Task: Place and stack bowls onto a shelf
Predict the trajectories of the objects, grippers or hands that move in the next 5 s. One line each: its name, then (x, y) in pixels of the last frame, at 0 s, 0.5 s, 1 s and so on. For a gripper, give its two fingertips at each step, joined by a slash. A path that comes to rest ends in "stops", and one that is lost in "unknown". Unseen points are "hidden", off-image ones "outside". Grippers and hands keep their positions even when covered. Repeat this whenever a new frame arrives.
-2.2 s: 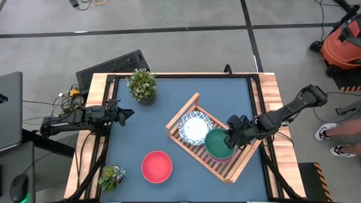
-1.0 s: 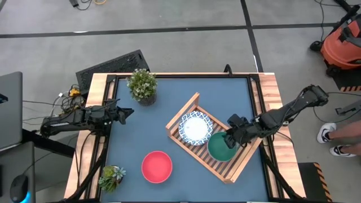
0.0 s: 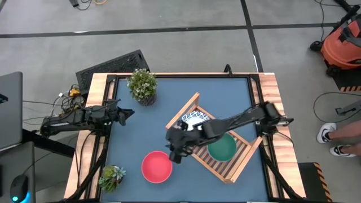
robot's right gripper: (167, 146)/(168, 140) (159, 154)/(161, 147) (160, 156)/(161, 150) (161, 151)/(161, 151) (161, 154)/(162, 148) (161, 153)/(162, 150) (161, 153)/(162, 149) (161, 154)/(162, 150) (163, 155)/(164, 153) (160, 154)/(161, 151) (160, 153)/(161, 151)

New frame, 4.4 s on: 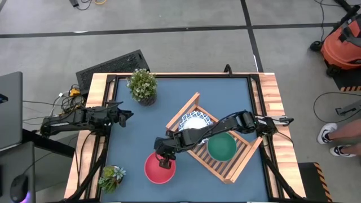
red bowl: (160, 167) (158, 166) (156, 164) (154, 163) (155, 161) (154, 160) (156, 157) stops
robot's right gripper: (160, 154)/(161, 152) (160, 153)/(161, 151) (159, 150)/(159, 148) (156, 151)/(156, 149) (156, 142)/(157, 140) (160, 149)/(162, 146) (164, 147)/(165, 144) (165, 147)/(165, 146) (156, 160)/(156, 158) (160, 172)/(159, 167) (161, 172)/(160, 165)

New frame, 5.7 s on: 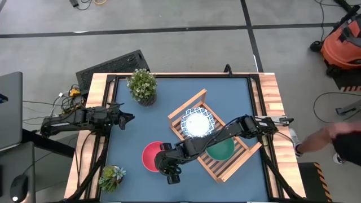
red bowl: (157, 156) (157, 156) (157, 156) (158, 154) (161, 147) (177, 140) (210, 144) (221, 144) stops
robot's right gripper: (162, 172)/(160, 166) (160, 173)/(159, 167) (160, 175)/(159, 169) (160, 172)/(160, 171) (159, 162)/(159, 162) (173, 155)/(173, 154) (203, 152)/(203, 152) (207, 150)/(208, 149) (206, 148)/(209, 146) (175, 157)/(178, 149) (165, 169)/(163, 160)

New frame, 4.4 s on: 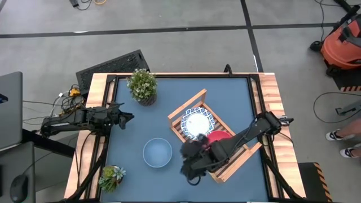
blue bowl: (157, 153) (157, 153) (162, 147) (169, 138) (177, 129) (191, 132) (207, 139) (219, 144) stops
robot's right gripper: (185, 154)/(190, 146) (162, 167)/(161, 159) (166, 169)/(165, 162) (166, 166)/(166, 165) (164, 153)/(164, 153) (201, 139)/(201, 139) (206, 148)/(207, 147) (207, 149)/(209, 148) (209, 148)/(212, 146) stops

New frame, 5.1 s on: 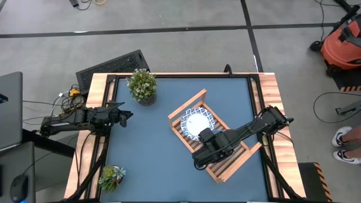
robot's left gripper: (131, 112)/(133, 114) (131, 112)/(133, 114) (131, 112)/(133, 113) (131, 112)/(133, 114) (135, 115)/(136, 115) (135, 105)/(135, 106) (133, 104)/(133, 106) (128, 121)/(125, 125) (120, 138)/(115, 141) (129, 139)/(125, 142) (138, 132)/(136, 136)
robot's right gripper: (211, 146)/(211, 146) (211, 144)/(211, 144) (209, 144)/(210, 144) (206, 141)/(206, 140) (187, 131)/(188, 130) (206, 109)/(206, 108) (238, 90)/(238, 88) (239, 100)/(239, 99) (229, 119)/(228, 118) (226, 118)/(226, 117) (226, 116)/(225, 115)

